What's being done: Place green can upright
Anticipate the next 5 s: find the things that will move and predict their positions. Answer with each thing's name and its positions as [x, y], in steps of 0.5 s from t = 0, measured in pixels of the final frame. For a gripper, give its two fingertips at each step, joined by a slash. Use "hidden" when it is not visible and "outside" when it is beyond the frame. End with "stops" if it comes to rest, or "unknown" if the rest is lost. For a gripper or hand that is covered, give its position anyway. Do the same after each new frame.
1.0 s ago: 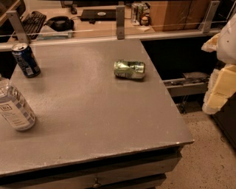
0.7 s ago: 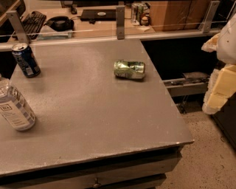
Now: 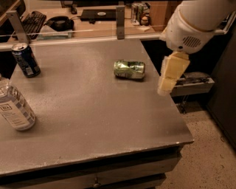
green can: [129, 70] [129, 70] [129, 70] [129, 70] [130, 70] [131, 65] [130, 63] [128, 63] [128, 63] [126, 67] [124, 70]
robot gripper: [162, 93]/[161, 37] [130, 92]/[133, 44] [113, 90]/[117, 48] [114, 86]/[118, 52] [117, 78]/[118, 63] [118, 71]/[119, 57] [117, 67]/[119, 53] [116, 64]/[119, 49] [117, 62]/[121, 47] [117, 66]/[120, 50] [117, 69]/[120, 53]

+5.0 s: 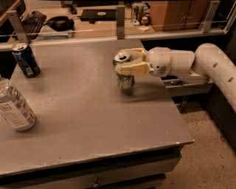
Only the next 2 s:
green can: [124, 70] [123, 73] [123, 77] [123, 76] [125, 78]
robot gripper: [117, 69]/[120, 53] [117, 72]/[120, 56] [117, 75]/[120, 59] [120, 79]/[123, 59] [131, 93]/[133, 56]

